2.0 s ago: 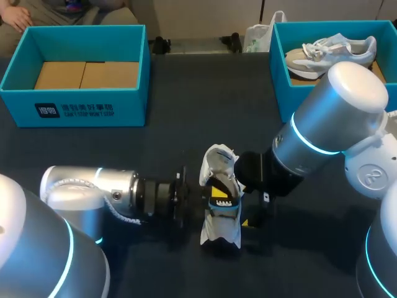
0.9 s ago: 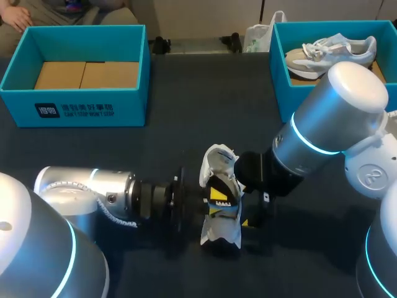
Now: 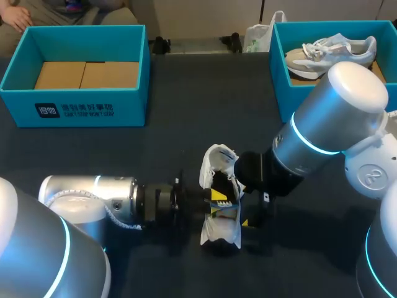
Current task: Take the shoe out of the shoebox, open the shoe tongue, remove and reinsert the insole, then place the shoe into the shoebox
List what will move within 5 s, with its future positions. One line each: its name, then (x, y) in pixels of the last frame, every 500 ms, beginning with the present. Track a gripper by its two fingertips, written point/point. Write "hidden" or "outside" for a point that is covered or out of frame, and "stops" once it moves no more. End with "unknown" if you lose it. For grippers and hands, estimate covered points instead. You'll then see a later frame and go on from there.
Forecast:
robot's left gripper: (226, 200)/(226, 203) (226, 200)/(226, 209) (227, 203)/(227, 205) (229, 199)/(229, 203) (233, 200)/(232, 205) (230, 199)/(230, 201) (231, 195)/(230, 207) (229, 203)/(228, 205) (231, 197)/(229, 205) (224, 193)/(220, 209) (213, 193)/(207, 207)
robot's right gripper: (247, 226)/(247, 195) (247, 226)/(247, 195) (247, 226)/(247, 195) (247, 226)/(247, 195) (247, 226)/(247, 195) (247, 226)/(247, 195) (247, 226)/(247, 195) (247, 226)/(247, 195) (247, 226)/(247, 195) (247, 226)/(247, 195) (261, 223)/(260, 192)

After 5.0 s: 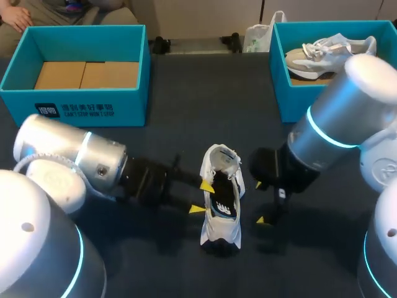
robot's left gripper: (213, 193)/(207, 207) (200, 178)/(191, 191) (190, 159)/(178, 169) (193, 155)/(180, 160) (195, 150)/(188, 151) (199, 150)/(199, 150) (202, 155)/(201, 155) (203, 168)/(202, 168) (215, 191)/(215, 191) (217, 201)/(217, 201) (217, 213)/(216, 213)
robot's right gripper: (261, 223)/(260, 192) (295, 221)/(292, 189) (310, 221)/(307, 188) (321, 209)/(320, 177) stops

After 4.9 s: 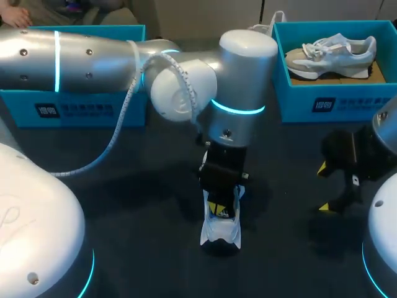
robot's left gripper: (216, 212)/(216, 212) (218, 206)/(217, 206) (213, 210)/(213, 210) (219, 217)/(219, 217) (217, 218)/(217, 218) (216, 224)/(216, 224) (219, 213)/(219, 213) (209, 209)/(208, 209) (211, 214)/(211, 214) (214, 211)/(213, 211) (217, 220)/(216, 220)

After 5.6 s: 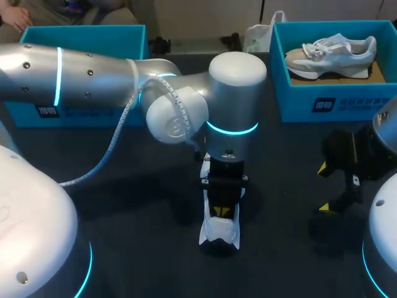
robot's left gripper: (221, 213)/(220, 213) (218, 226)/(218, 226) (218, 235)/(218, 235) (215, 219)/(215, 218) (208, 211)/(208, 211) (213, 216)/(212, 216) (220, 206)/(219, 206) (220, 203)/(219, 203) (231, 203)/(208, 202) (238, 194)/(203, 193) (239, 170)/(205, 171)

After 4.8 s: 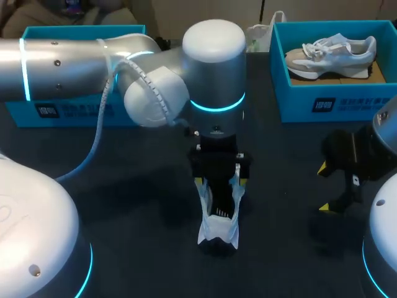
robot's left gripper: (238, 182)/(204, 182) (236, 149)/(202, 150) (227, 130)/(209, 129) (227, 155)/(213, 154) (219, 172)/(208, 172) (227, 172)/(216, 172) (222, 185)/(213, 185) (225, 194)/(218, 194) (228, 182)/(204, 189) (230, 183)/(195, 197) (224, 190)/(199, 217)

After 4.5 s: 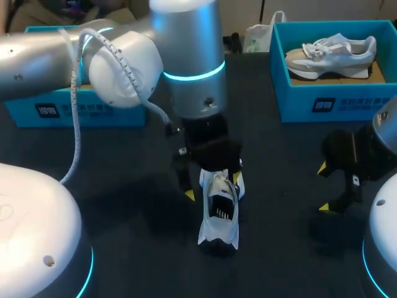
white sneaker: (220, 198) (220, 198) (220, 198) (220, 198) (220, 198) (221, 191) (223, 172) (221, 150) (200, 112) (175, 72) (127, 38)
black insole with white logo: (221, 196) (221, 196) (221, 196) (221, 196) hidden hidden hidden hidden (195, 109) hidden hidden
robot's left gripper: (230, 183)/(195, 197) (224, 190)/(199, 217) (218, 196)/(209, 230) (222, 213)/(214, 248) (223, 220)/(218, 253) (222, 235)/(221, 247) (222, 234)/(221, 239) (210, 196)/(209, 201) (185, 154)/(184, 159) (167, 122)/(166, 127) (115, 73)/(114, 78)

